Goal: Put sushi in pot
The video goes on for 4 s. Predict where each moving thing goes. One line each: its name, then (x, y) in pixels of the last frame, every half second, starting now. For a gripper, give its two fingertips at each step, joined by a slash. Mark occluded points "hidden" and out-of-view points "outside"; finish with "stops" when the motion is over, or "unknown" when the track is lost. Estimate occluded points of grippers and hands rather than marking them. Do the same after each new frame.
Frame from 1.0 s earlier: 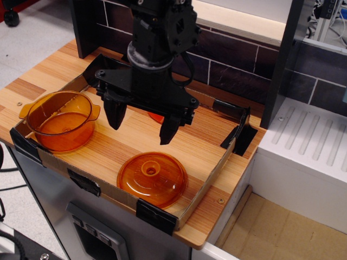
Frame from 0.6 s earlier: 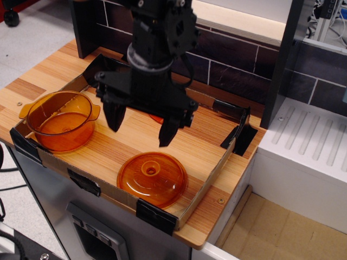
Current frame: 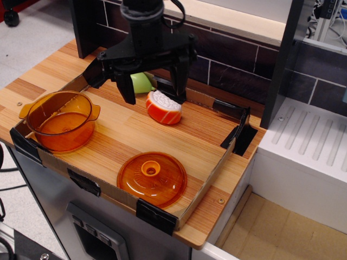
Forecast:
orange and white salmon sushi: (164, 108) (164, 108) (164, 108) (164, 108) (165, 107) (142, 76) (82, 79) (68, 99) (68, 119)
black robot gripper: (132, 103)/(179, 95) (139, 100)/(173, 79) (150, 110)/(178, 91) (147, 123)/(178, 103) (150, 120)/(175, 103) (125, 91)/(153, 73) (66, 94)/(98, 77) (45, 109)/(81, 94) (36, 120)/(78, 105)

